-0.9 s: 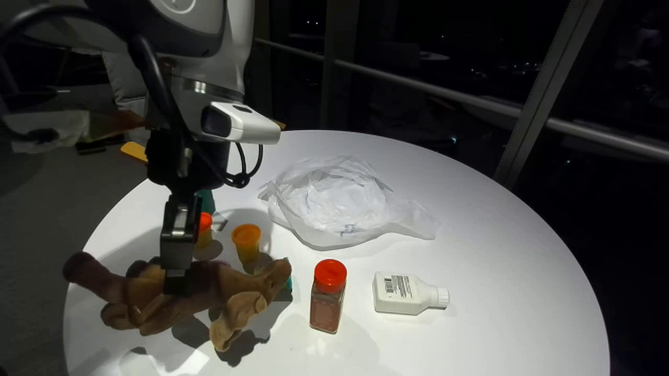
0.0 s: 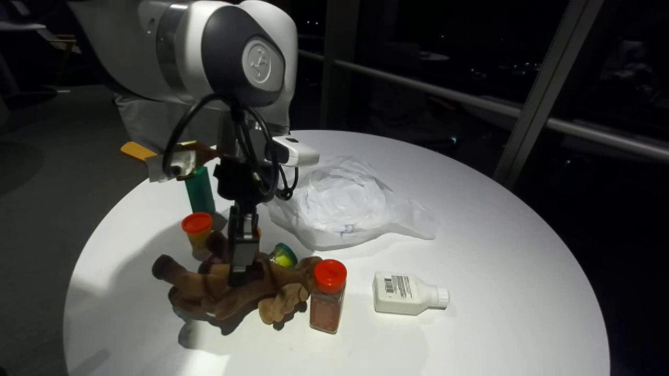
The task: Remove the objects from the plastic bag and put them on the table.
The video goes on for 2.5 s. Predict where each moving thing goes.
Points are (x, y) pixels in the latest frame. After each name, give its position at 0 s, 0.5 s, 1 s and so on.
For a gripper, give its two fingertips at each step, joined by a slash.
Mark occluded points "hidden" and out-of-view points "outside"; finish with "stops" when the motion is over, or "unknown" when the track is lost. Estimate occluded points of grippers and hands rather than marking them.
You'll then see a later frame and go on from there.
brown plush animal: (238, 285) (250, 281) stops
gripper: (236, 284)/(236, 279) (245, 274)/(240, 258) (284, 210)/(267, 191) (318, 121)/(285, 113) (288, 73)/(246, 63) (282, 58)/(235, 50)

